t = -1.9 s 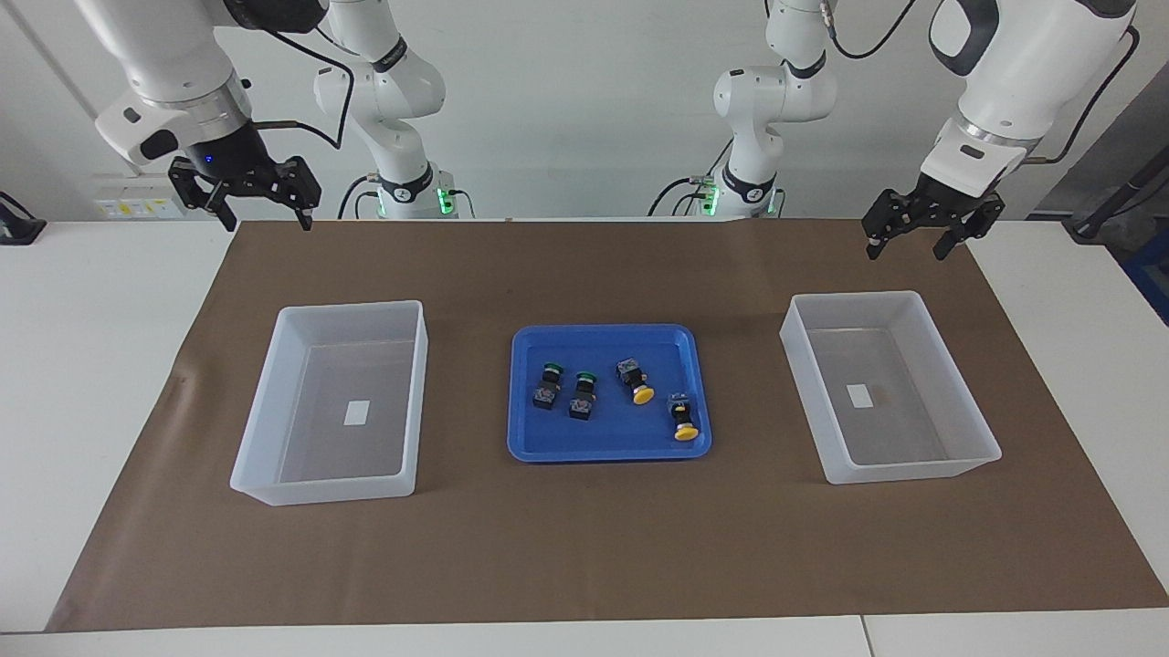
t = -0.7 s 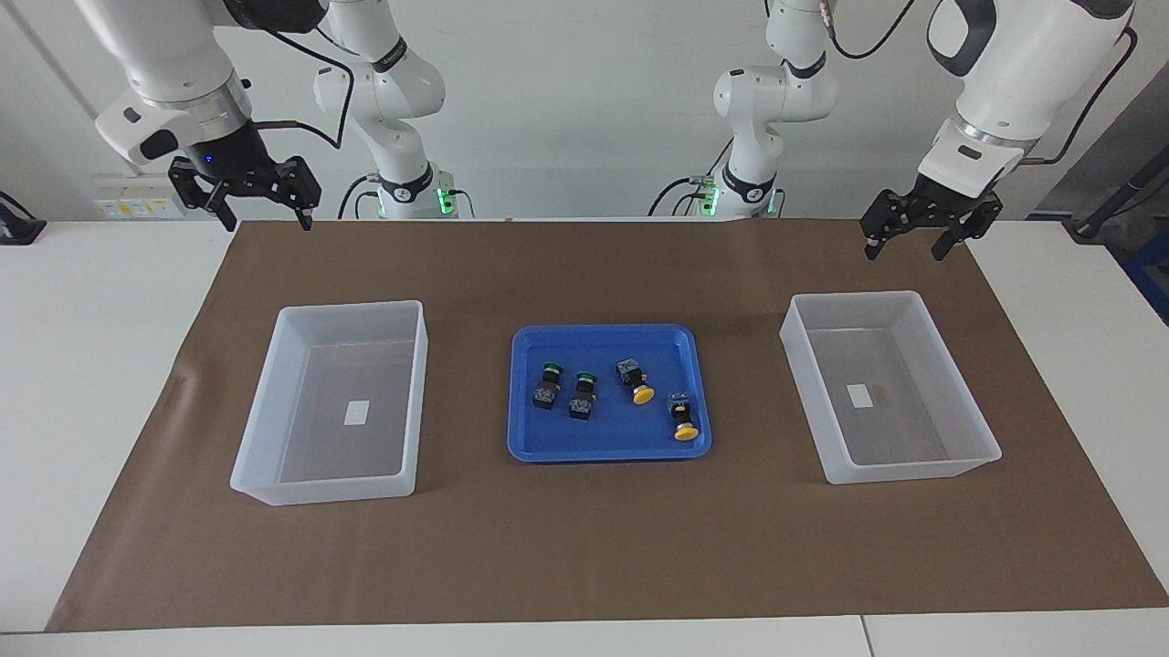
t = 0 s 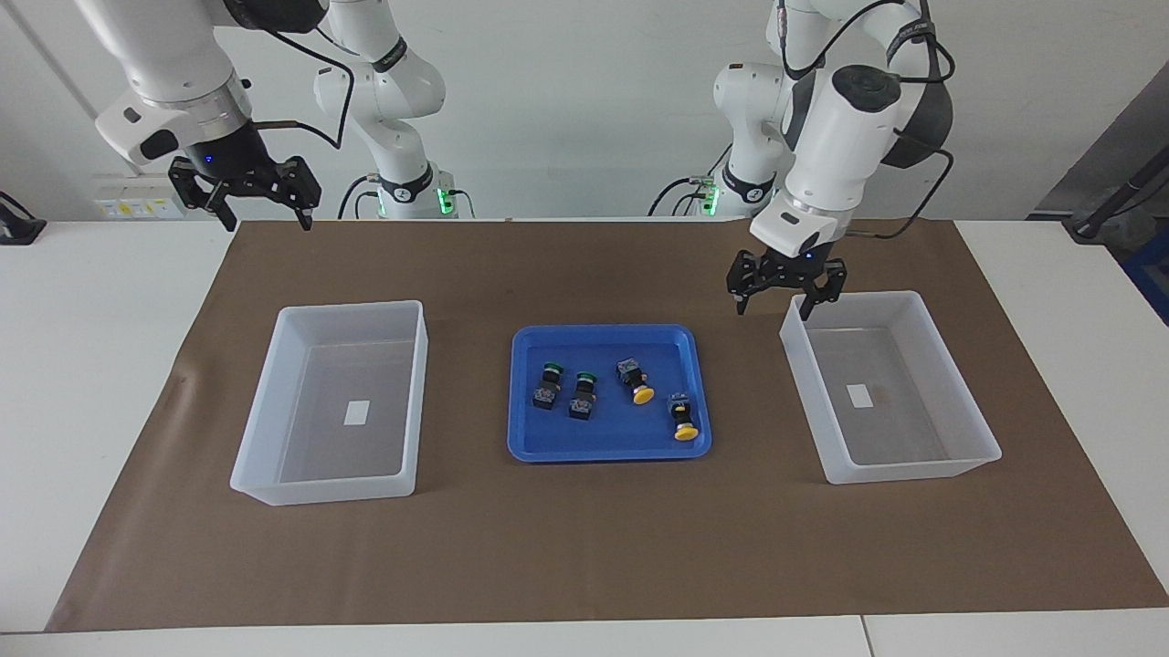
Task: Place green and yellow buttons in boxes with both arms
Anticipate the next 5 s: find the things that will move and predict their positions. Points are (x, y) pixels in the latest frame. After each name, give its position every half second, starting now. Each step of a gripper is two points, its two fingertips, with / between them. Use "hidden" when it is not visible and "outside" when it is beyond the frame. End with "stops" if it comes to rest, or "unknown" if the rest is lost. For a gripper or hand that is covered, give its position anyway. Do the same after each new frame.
green button: (548, 385) (548, 385) (548, 385) (548, 385) (548, 385) (548, 385) (548, 385) (548, 385) (548, 385) (544, 384) (488, 365)
yellow button: (683, 418) (683, 418) (683, 418) (683, 418) (683, 418) (684, 418) (704, 418) (817, 406) (892, 406) (896, 426) (882, 445)
robot's left gripper: (747, 309)/(806, 314) (685, 348)/(738, 352) (663, 370)/(713, 372) (665, 391)/(699, 391) (661, 395)/(695, 395) (666, 398)/(683, 398) (680, 394)/(697, 394) (798, 374)/(816, 372) (885, 380)/(904, 379) (882, 402)/(901, 402) (866, 426)/(884, 426)
robot's right gripper: (234, 226)/(304, 225) (234, 226)/(303, 225) (248, 252)/(317, 250) (363, 317)/(425, 319) (469, 369)/(524, 373) (496, 375)/(548, 378) (518, 382)/(563, 383) (528, 381)/(566, 383) (525, 386)/(563, 387) (536, 388)/(558, 389) (486, 358)/(512, 361)

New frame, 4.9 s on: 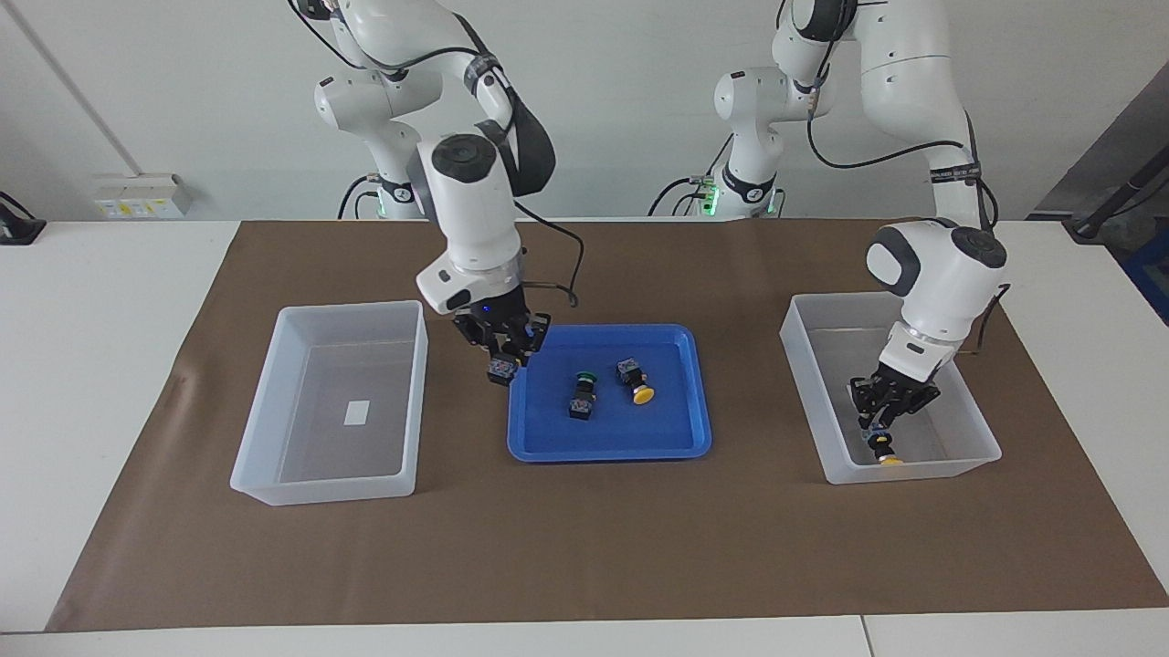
green button: (502, 363) (362, 384) (318, 410) (320, 433) (321, 438) stops
green button: (583, 396) (583, 396) (583, 396) (583, 396) (583, 396) (583, 396) (583, 396) (583, 396) (583, 396) (577, 396) (514, 391)
yellow button: (636, 381) (636, 381) (636, 381) (636, 381) (636, 381) (636, 381) (715, 392) (815, 390) (914, 398) (920, 421) (916, 438)
robot's left gripper: (866, 424)/(884, 424) (865, 426)/(915, 427) (785, 395)/(838, 397) (659, 372)/(706, 369) (610, 381)/(654, 377) (624, 387)/(646, 384) (718, 397)/(741, 393) (838, 391)/(864, 390) (901, 400)/(928, 402) (903, 419)/(929, 420) (897, 439)/(924, 440)
robot's right gripper: (500, 361)/(525, 363) (353, 377)/(380, 378) (315, 418)/(341, 419) (319, 433)/(344, 434) (305, 431)/(350, 433) (313, 401)/(370, 405) (420, 384)/(476, 390) (525, 391)/(577, 398) (557, 397)/(606, 403) (565, 402)/(588, 405) (521, 398)/(543, 403)

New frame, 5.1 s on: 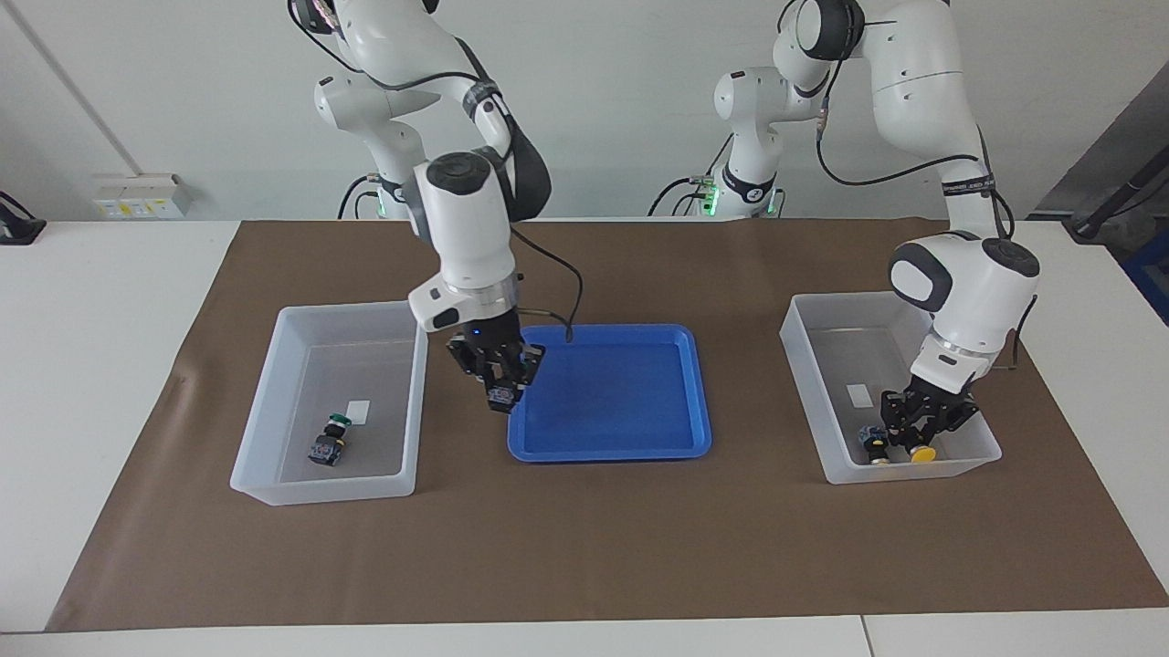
green button: (502, 391) (349, 387) (349, 389) (363, 387) stops
robot's left gripper: (897, 442)/(923, 443) (894, 442)/(948, 444) (898, 427)/(954, 431) (855, 377)/(912, 382) (874, 332)/(932, 336) (913, 291)/(973, 295) (917, 260)/(979, 265) (910, 214)/(976, 220) (904, 204)/(968, 210) (903, 201)/(967, 207) (910, 200)/(975, 204)
robot's right gripper: (491, 392)/(514, 397) (341, 389)/(368, 390) (337, 392)/(360, 391) (349, 391)/(376, 390) (320, 385)/(374, 385) (267, 329)/(330, 330) (231, 255)/(297, 258) (234, 237)/(301, 239) (225, 227)/(294, 226) stops

